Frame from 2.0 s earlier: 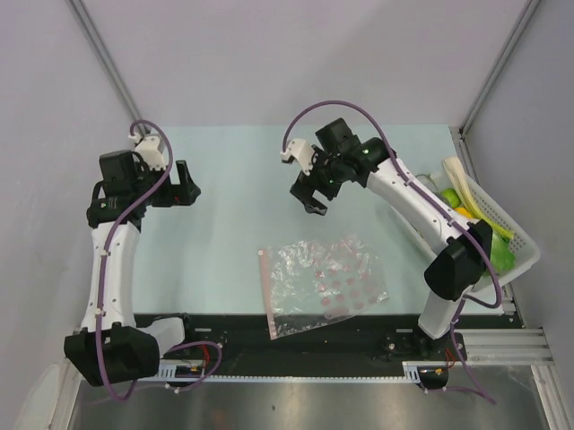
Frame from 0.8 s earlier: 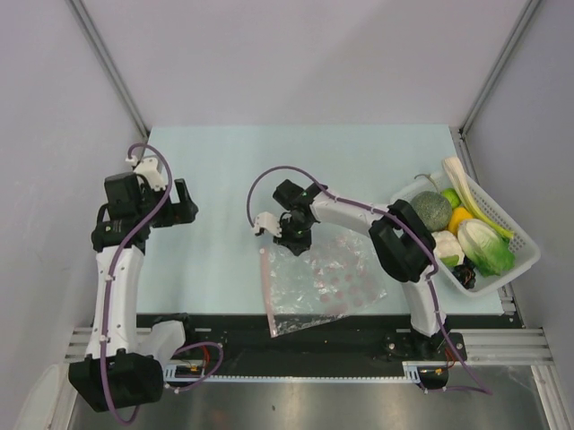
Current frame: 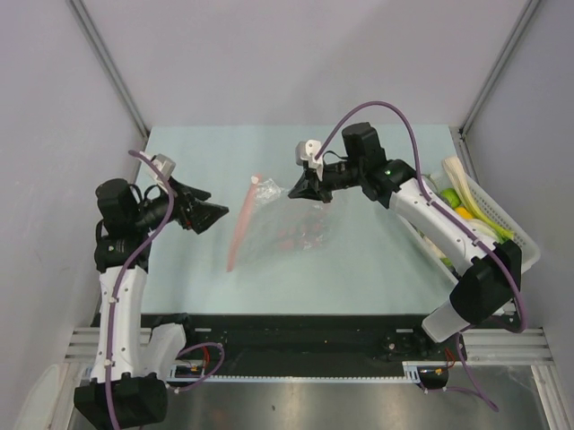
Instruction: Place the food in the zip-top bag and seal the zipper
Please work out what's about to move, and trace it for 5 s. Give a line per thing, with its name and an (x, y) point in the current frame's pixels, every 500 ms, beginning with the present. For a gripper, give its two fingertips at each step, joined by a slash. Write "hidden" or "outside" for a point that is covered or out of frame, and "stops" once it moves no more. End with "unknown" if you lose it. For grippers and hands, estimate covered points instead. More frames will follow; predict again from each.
clear zip-top bag with pink dots: (277, 222) (274, 221) (274, 221) (270, 222) (261, 221) (238, 212) (236, 201) (196, 184) (227, 209) (243, 206) (254, 208)
robot's left gripper: (211, 194)/(227, 207) (218, 209)/(229, 222) (228, 228)/(234, 240) (232, 229)/(237, 240) (234, 228)/(234, 228) (227, 211)/(227, 211) (255, 196)/(255, 196) (192, 182)/(192, 182) (263, 197)/(263, 197) (280, 190)/(280, 190) (262, 194)/(262, 194)
robot's right gripper: (288, 196)/(288, 196) (285, 194)/(285, 194) (281, 193)/(281, 193) (278, 196)/(278, 196) (263, 198)/(263, 196) (236, 206)/(240, 182) (320, 171)/(332, 163) (313, 176)/(324, 171) (311, 181)/(318, 180) (285, 193)/(291, 194) (307, 199)/(307, 199)

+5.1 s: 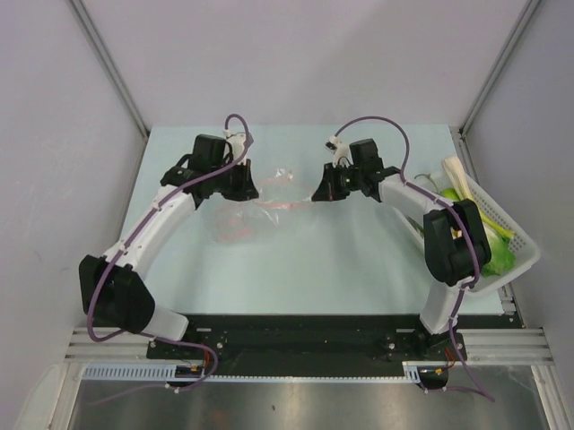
clear zip-top bag with pink dots: (256, 208) (255, 209) (252, 209) (251, 209) (250, 209) (248, 209) (248, 209) (249, 209) (256, 208) (264, 201) (271, 195)
celery stalk: (472, 202) (472, 202) (472, 202) (472, 202) (472, 202) (472, 202) (472, 202) (473, 183) (457, 142) (395, 123) (335, 107)
robot's left gripper: (258, 194)/(258, 194) (265, 197)/(265, 197) (275, 199)/(275, 199) (275, 199)/(275, 199) (275, 199)/(275, 199) (274, 198)/(274, 198) (274, 198)/(274, 198) (277, 199)/(277, 199) (282, 199)/(282, 199) (290, 188)/(290, 188) (286, 177)/(286, 177)
robot's right gripper: (313, 199)/(313, 199) (322, 201)/(328, 198) (398, 168)/(422, 164) (450, 170)/(475, 167) (444, 182)/(468, 178) (441, 171)/(466, 165) (443, 171)/(460, 167) (458, 152)/(461, 151) (472, 92)/(480, 90) (396, 65)/(404, 60) (338, 77)/(345, 69)

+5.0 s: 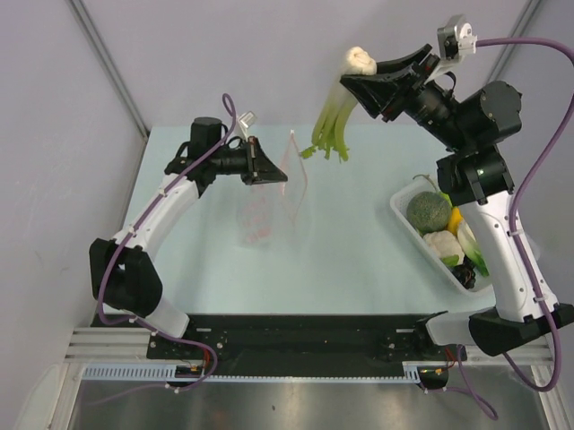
clear zip-top bag with pink dots: (272, 195) (269, 197) (268, 197) (262, 201) (268, 202) (289, 193) (292, 199) (295, 212) (274, 206) (273, 210) (272, 212)
celery stalk: (338, 106) (309, 124) (302, 151) (297, 133) (292, 151) (291, 161) (291, 193) (297, 216) (274, 213) (273, 217) (273, 217)
robot's left gripper: (287, 177)/(287, 177) (285, 177)/(285, 177) (284, 175)/(284, 175) (281, 179)/(281, 179) (284, 177)/(284, 177) (284, 159)/(284, 159) (284, 159)/(284, 159) (284, 169)/(284, 169) (280, 173)/(280, 173) (280, 177)/(280, 177) (274, 181)/(274, 181)
robot's right gripper: (344, 75)/(351, 67) (310, 90)/(318, 84) (303, 109)/(313, 107) (302, 89)/(312, 89) (292, 107)/(301, 107) (288, 117)/(297, 118) (282, 155)/(290, 154) (275, 182)/(287, 178) (279, 167)/(301, 157) (286, 164)/(306, 154) (289, 169)/(289, 169)

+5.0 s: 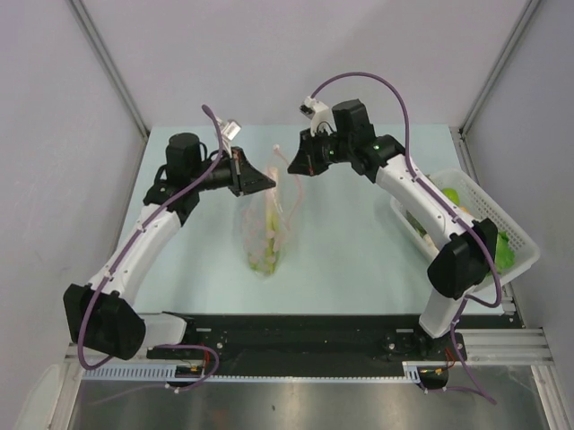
clear zip-top bag with pink dots: (271, 216) (281, 173) (273, 180) (268, 187) (270, 202) (268, 205) stops
celery stalk: (271, 222) (291, 170) (281, 183) (268, 198) (267, 213) stops
green lettuce head: (485, 247) (485, 247) (485, 247) (485, 247) (485, 247) (485, 247) (485, 247) (484, 243) (478, 229) (470, 208) (362, 122)
robot's left gripper: (275, 182)/(275, 182) (260, 165)/(260, 165) (263, 177)/(263, 177) (254, 169)/(254, 169) (261, 171)/(261, 171) (269, 171)/(269, 171) (270, 175)/(270, 175) stops
robot's right gripper: (290, 170)/(290, 170) (278, 141)/(278, 141) (273, 157)/(273, 157) (279, 155)/(279, 155) (302, 166)/(308, 163) (393, 161)/(419, 152) (451, 224)/(478, 208) (464, 242)/(489, 226) (478, 232)/(481, 231) (464, 197)/(469, 193) (383, 112)/(389, 109)

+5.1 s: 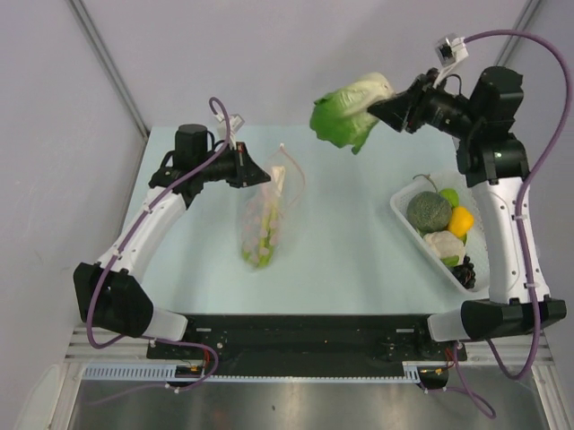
clear zip-top bag with pink dots: (268, 207) (267, 215) (260, 228) (250, 230) (239, 236) (238, 243) (234, 241) (219, 233) (235, 221) (231, 236) (239, 235)
celery stalk: (268, 217) (266, 223) (257, 234) (242, 236) (231, 243) (235, 251) (232, 249) (205, 243) (235, 224) (228, 239) (240, 242)
green lettuce head: (350, 112) (289, 141) (286, 174) (287, 194) (281, 212) (275, 214) (269, 207) (259, 200) (269, 178) (256, 197) (265, 200)
robot's left gripper: (270, 177)/(270, 177) (273, 178)/(273, 178) (269, 177)/(269, 177) (269, 179)/(269, 179) (272, 180)/(272, 180) (275, 182)/(275, 182) (270, 177)/(270, 177) (262, 168)/(262, 168) (264, 170)/(264, 170) (265, 174)/(265, 174) (267, 177)/(267, 177)
robot's right gripper: (370, 107)/(376, 104) (311, 133)/(313, 133) (308, 165)/(312, 164) (307, 196)/(311, 191) (292, 211)/(293, 203) (293, 221)/(290, 210) (288, 203)/(288, 193) (276, 184)/(277, 185) (284, 164)/(286, 168) (267, 182)/(271, 183) (281, 193)/(281, 187)

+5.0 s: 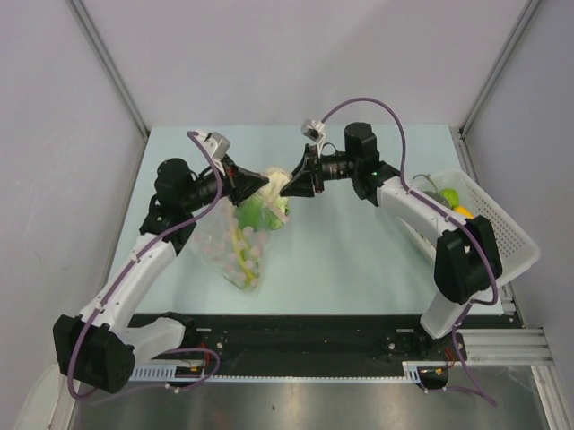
clear zip-top bag with pink dots: (238, 236) (254, 231) (262, 232) (245, 237) (228, 231) (242, 220) (234, 212) (252, 213) (259, 211) (272, 221) (276, 228)
celery stalk: (238, 242) (258, 238) (258, 247) (238, 252) (225, 238) (240, 226) (234, 220) (252, 221) (259, 220) (277, 230) (281, 235)
green lettuce head: (265, 201) (273, 198) (274, 214) (266, 230) (247, 226) (250, 216) (241, 210) (250, 221) (255, 226) (273, 239) (278, 245)
robot's left gripper: (267, 177)/(267, 177) (266, 175)/(266, 175) (266, 179)/(266, 179) (266, 192)/(266, 192) (265, 192)/(265, 192) (259, 178)/(259, 178) (252, 171)/(252, 171) (251, 168)/(251, 168) (248, 173)/(248, 173) (263, 192)/(263, 192) (263, 201)/(263, 201)
robot's right gripper: (280, 193)/(281, 188) (291, 199)/(290, 189) (291, 217)/(288, 207) (284, 243)/(277, 234) (259, 226)/(254, 216) (262, 206)/(264, 200) (262, 202)/(275, 191) (281, 194)/(296, 183) (290, 203)/(290, 203) (272, 183)/(272, 183) (301, 183)/(302, 182)

